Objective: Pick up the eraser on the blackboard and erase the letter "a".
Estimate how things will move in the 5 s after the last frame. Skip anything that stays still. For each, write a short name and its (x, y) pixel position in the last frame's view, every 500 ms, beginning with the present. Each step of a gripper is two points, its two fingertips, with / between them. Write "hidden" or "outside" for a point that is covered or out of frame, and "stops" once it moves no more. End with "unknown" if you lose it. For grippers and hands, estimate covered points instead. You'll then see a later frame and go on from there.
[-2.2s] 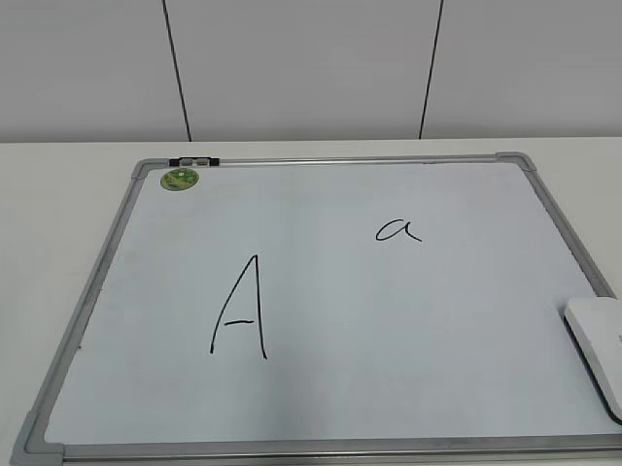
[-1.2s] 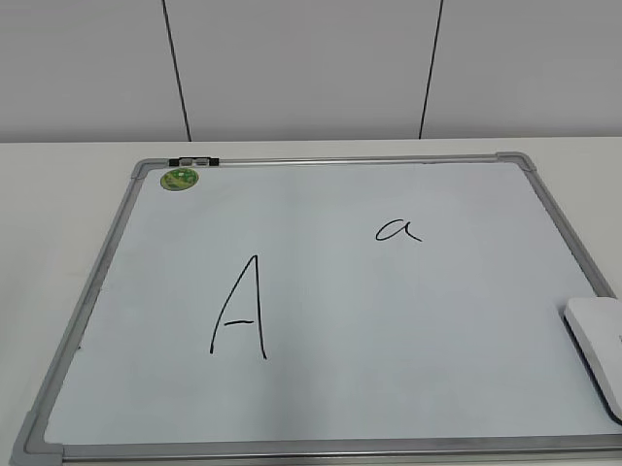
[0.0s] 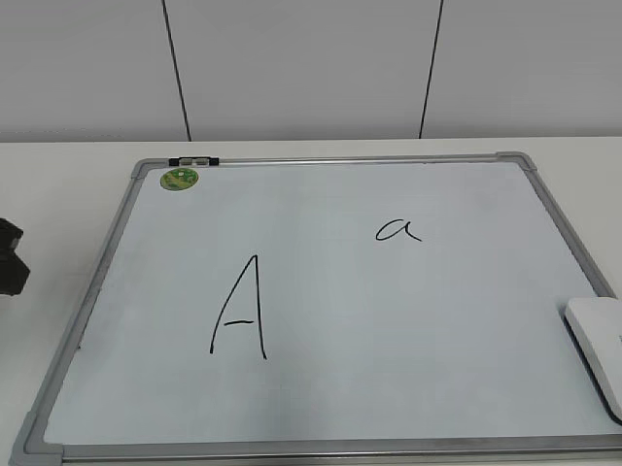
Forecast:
robot's left gripper: outside/(24, 280) (52, 242)/(76, 242) (65, 254)/(88, 255) (67, 254)/(89, 254) (70, 272)/(92, 271) (73, 284)/(95, 283) (81, 284)/(93, 284) stops

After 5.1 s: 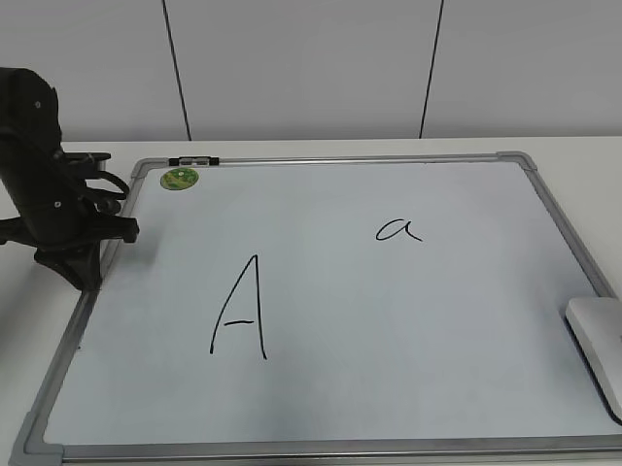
white whiteboard eraser: (618, 357) (618, 357) (618, 357) (618, 357) (618, 357) (618, 357) (618, 357) (615, 342) (541, 269) (499, 254) (458, 239)
robot's right gripper: outside (607, 373)/outside (595, 349)/outside (597, 352)/outside (591, 369)/outside (592, 371)/outside (593, 371)/outside (591, 360)/outside (517, 280)/(566, 279) (447, 254)/(489, 250) (428, 239)/(468, 236)

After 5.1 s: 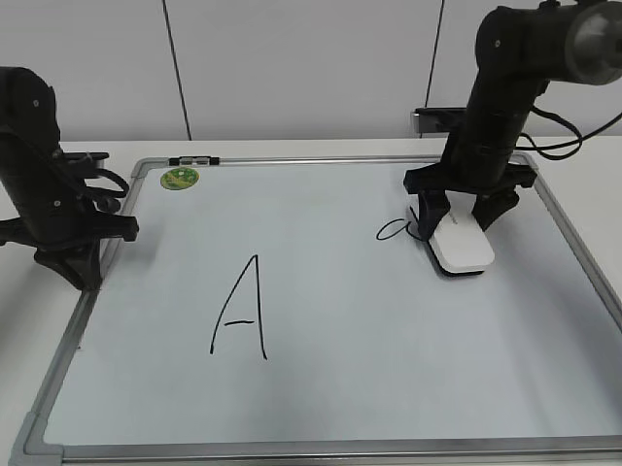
white whiteboard eraser: (451, 237) (443, 239) (438, 230) (431, 227) (400, 233) (397, 233) (425, 225) (426, 225) (378, 238) (364, 235) (404, 180)
robot's right gripper: (427, 237)/(466, 234) (421, 242)/(460, 239) (414, 221)/(453, 219) (409, 228)/(446, 226) (375, 233)/(412, 233) (345, 245)/(382, 243) (399, 222)/(435, 229) (409, 218)/(446, 225) (354, 235)/(391, 238) (325, 245)/(363, 247) (379, 172)/(420, 164)

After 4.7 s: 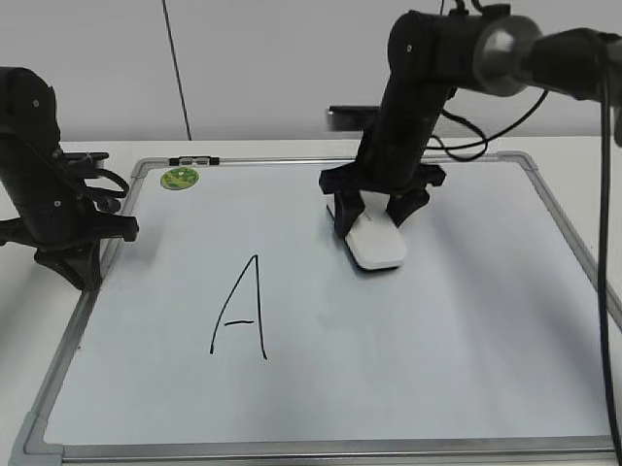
white whiteboard eraser: (366, 231) (437, 169) (554, 178) (572, 204) (570, 231) (565, 238) (562, 243) (560, 246) stops
robot's left gripper: (89, 285)/(93, 285) (89, 285)/(93, 284) (89, 285)/(93, 284) (90, 285)/(93, 284) (90, 285)/(93, 284) (90, 285)/(93, 284) (89, 285)/(93, 285) (90, 285)/(93, 285) (90, 285)/(93, 285) (64, 285)/(93, 285) (22, 252)/(83, 255)
robot's right gripper: (341, 234)/(379, 230) (402, 159)/(443, 152) (520, 180)/(568, 176) (547, 207)/(596, 207) (547, 236)/(592, 239) (538, 237)/(583, 241) (537, 245)/(580, 249) (535, 248)/(581, 252) (530, 224)/(584, 228) (530, 178)/(585, 183) (540, 140)/(589, 147)

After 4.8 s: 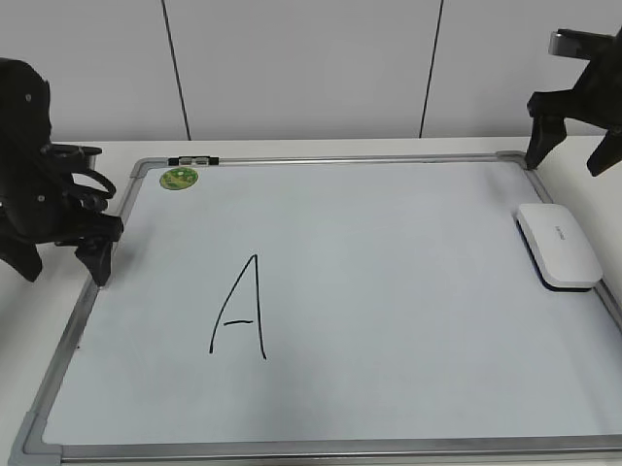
robot's left gripper: (37, 276)/(98, 278) outside/(60, 232) outside/(10, 181) outside outside outside outside outside outside outside outside
robot's right gripper: (534, 165)/(589, 171) (555, 104)/(604, 113) (536, 137)/(592, 145) outside outside outside outside outside outside outside outside

